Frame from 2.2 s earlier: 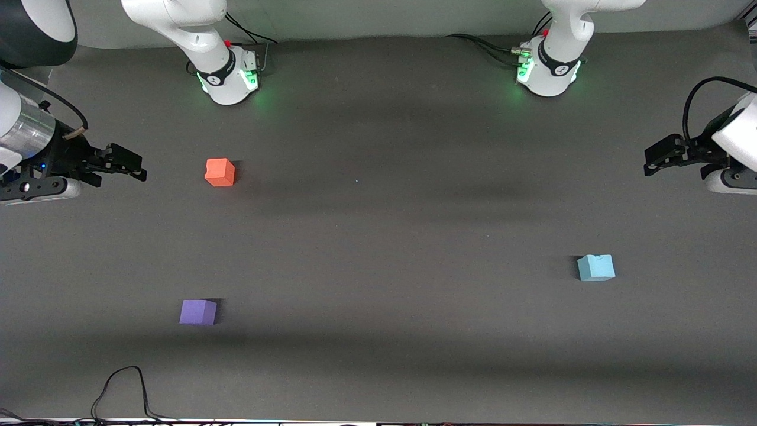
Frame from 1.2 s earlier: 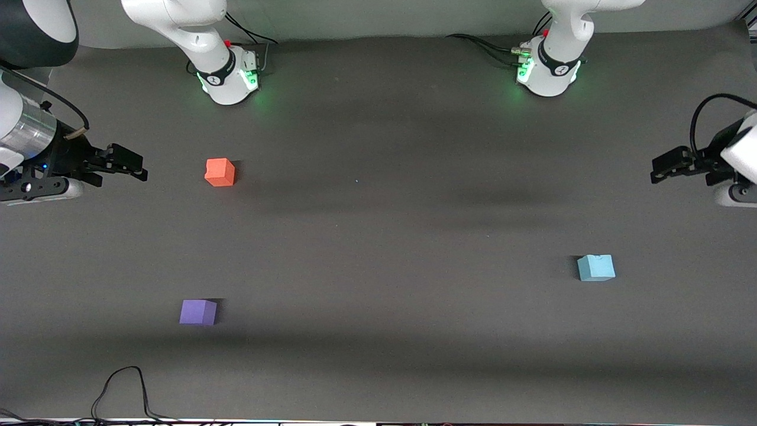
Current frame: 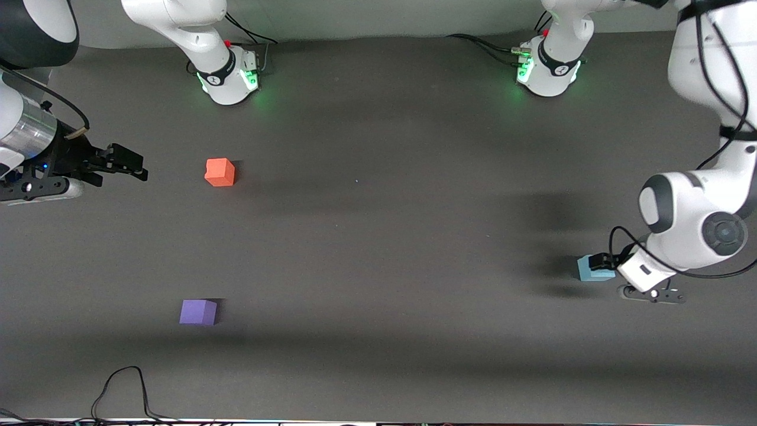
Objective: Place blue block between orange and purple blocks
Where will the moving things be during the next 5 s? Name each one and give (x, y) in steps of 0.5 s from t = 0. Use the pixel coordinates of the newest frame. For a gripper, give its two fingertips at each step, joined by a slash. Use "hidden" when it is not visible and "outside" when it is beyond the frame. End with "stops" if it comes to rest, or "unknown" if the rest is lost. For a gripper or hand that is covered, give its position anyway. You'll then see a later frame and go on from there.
light blue block: (596, 267) (592, 261) (588, 255) (585, 249) (482, 228) (374, 207) (367, 211) hidden hidden (367, 211) (367, 211)
robot's left gripper: (595, 268)/(630, 271) (582, 271)/(612, 274) (593, 273)/(615, 274) (576, 254)/(601, 255) (427, 219)/(451, 218) (355, 209)/(375, 208) (357, 215)/(375, 214) (352, 221)/(382, 219) (440, 253)/(478, 249) (600, 226)/(643, 228) (638, 182)/(689, 185)
robot's right gripper: (103, 182)/(145, 177) (103, 182)/(145, 177) (103, 182)/(145, 177) (103, 182)/(145, 177) (104, 182)/(146, 176) (105, 182)/(147, 176) (106, 181)/(147, 176) (106, 181)/(147, 176) (123, 177)/(165, 170) (257, 128)/(300, 123) (333, 127)/(374, 124)

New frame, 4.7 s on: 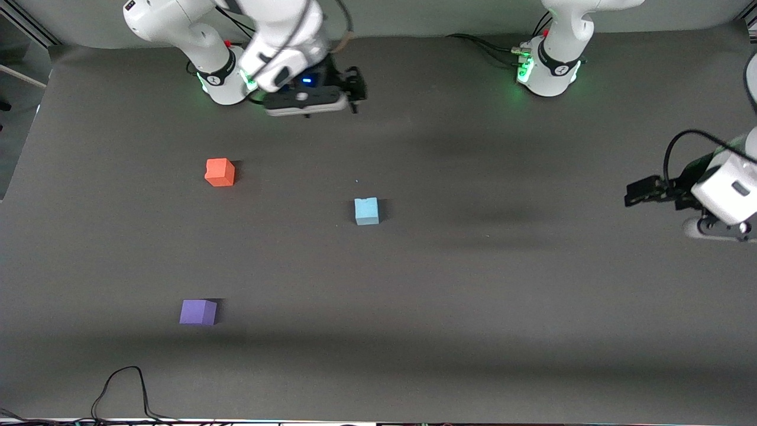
light blue block: (367, 211) (367, 211) (367, 211) (367, 211) (365, 210) (334, 196) (257, 186) (165, 197) (139, 207) (172, 231) (205, 251)
robot's left gripper: (629, 202)/(676, 205) (645, 166)/(697, 170) (648, 162)/(702, 166) (647, 162)/(701, 166) (645, 162)/(699, 167) (642, 163)/(695, 168) (645, 163)/(698, 168) (645, 163)/(698, 168) (641, 164)/(694, 169) stops
robot's right gripper: (311, 114)/(354, 110) (342, 143)/(382, 140) (346, 186)/(379, 182) (349, 211)/(378, 208) (354, 214)/(373, 212) (324, 197)/(348, 196) (241, 179)/(269, 178) (158, 201)/(184, 201) (117, 198)/(140, 198) (167, 231)/(187, 231) (201, 252)/(218, 252)

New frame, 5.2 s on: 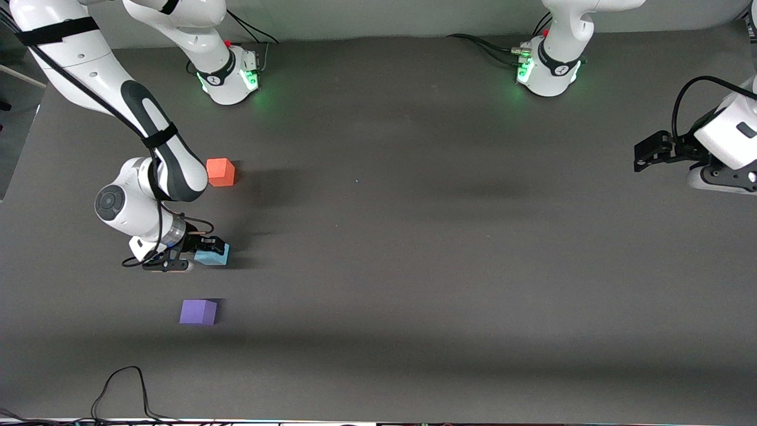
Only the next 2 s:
robot's right gripper: (204, 252)/(221, 252) (202, 242)/(219, 241) (191, 238)/(219, 237) (150, 225)/(185, 221) (95, 171)/(139, 165)

